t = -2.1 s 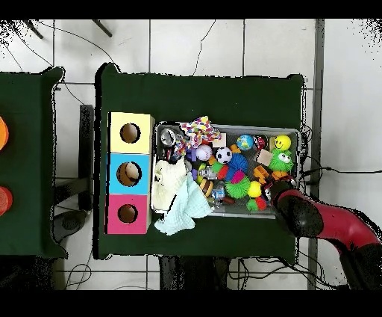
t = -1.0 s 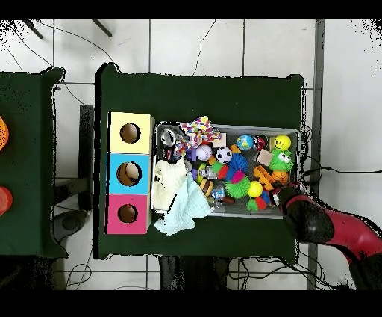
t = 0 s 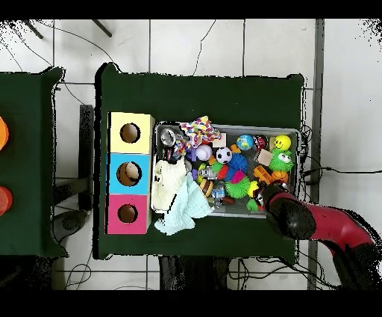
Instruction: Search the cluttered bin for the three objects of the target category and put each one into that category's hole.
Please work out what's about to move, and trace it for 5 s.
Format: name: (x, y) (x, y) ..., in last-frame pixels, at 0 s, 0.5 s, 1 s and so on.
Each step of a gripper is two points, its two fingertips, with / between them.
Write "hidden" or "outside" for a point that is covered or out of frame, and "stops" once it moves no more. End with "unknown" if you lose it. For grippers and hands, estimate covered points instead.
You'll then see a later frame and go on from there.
gripper: (263, 182)/(263, 182) (254, 186)/(254, 186) (266, 190)/(266, 190) (271, 193)/(271, 193) (269, 193)/(269, 193) (266, 194)/(266, 194) (265, 194)/(265, 194) (266, 194)/(272, 192) (266, 194)/(277, 191) (263, 193)/(274, 190) (263, 194)/(273, 190)

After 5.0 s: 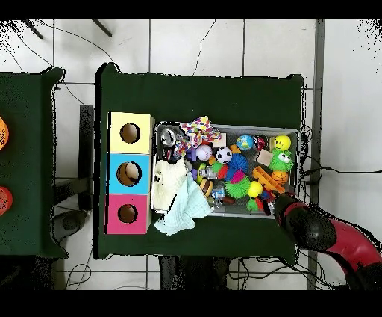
gripper: (263, 194)/(273, 190) (264, 196)/(275, 192) (260, 190)/(270, 186) (250, 186)/(260, 181) (248, 187)/(257, 181) (261, 188)/(270, 181) (269, 186)/(279, 180) (271, 182)/(281, 175) (268, 177)/(277, 171) (264, 177)/(273, 171) (260, 175)/(269, 169)

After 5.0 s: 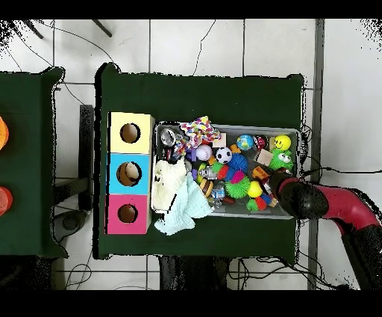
gripper: (259, 175)/(268, 169) (248, 171)/(256, 164) (243, 169)/(252, 163) (254, 171)/(263, 165) (267, 175)/(276, 169) (266, 178)/(275, 172) (262, 183)/(271, 176) (260, 185)/(269, 178) (259, 184)/(268, 177) (259, 181)/(268, 175) (257, 175)/(266, 169)

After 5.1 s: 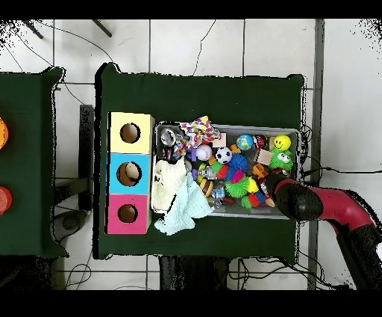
gripper: (255, 174)/(264, 168) (253, 175)/(258, 171) (255, 175)/(259, 172) (257, 178)/(260, 175) (246, 188)/(246, 188) (224, 200)/(224, 200) (224, 206)/(224, 206) (254, 209)/(254, 209) (276, 213)/(276, 213) (285, 217)/(285, 217) (288, 218)/(288, 218)

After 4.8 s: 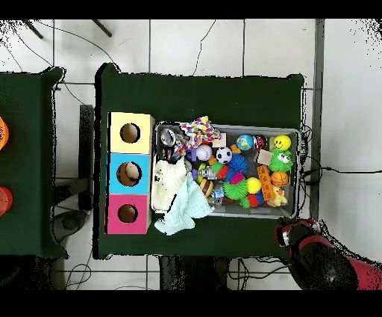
gripper: (287, 217)/(287, 217) (288, 218)/(288, 218) (288, 216)/(292, 215) (286, 217)/(299, 214) (286, 217)/(299, 214) (282, 214)/(294, 210) (271, 211)/(282, 206) (266, 209)/(276, 204) (267, 204)/(277, 199) (269, 197)/(279, 193) (272, 191)/(282, 187)

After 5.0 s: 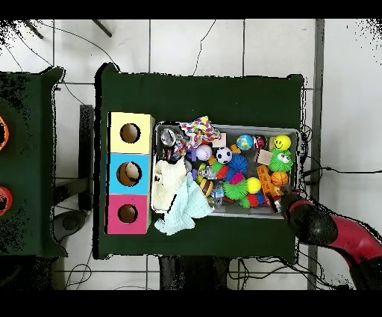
long orange toy brick: (267, 182) (266, 181) (264, 179) (264, 179) (260, 180) (247, 184) (228, 191) stops
gripper: (272, 192)/(282, 188) (272, 189)/(282, 185) (271, 189)/(281, 184) (273, 188)/(279, 185) (276, 186)/(276, 186) (263, 190)/(263, 190) (239, 199)/(239, 199) (234, 205)/(241, 202) (244, 209)/(255, 205) (254, 211)/(266, 208) (262, 208)/(273, 205)

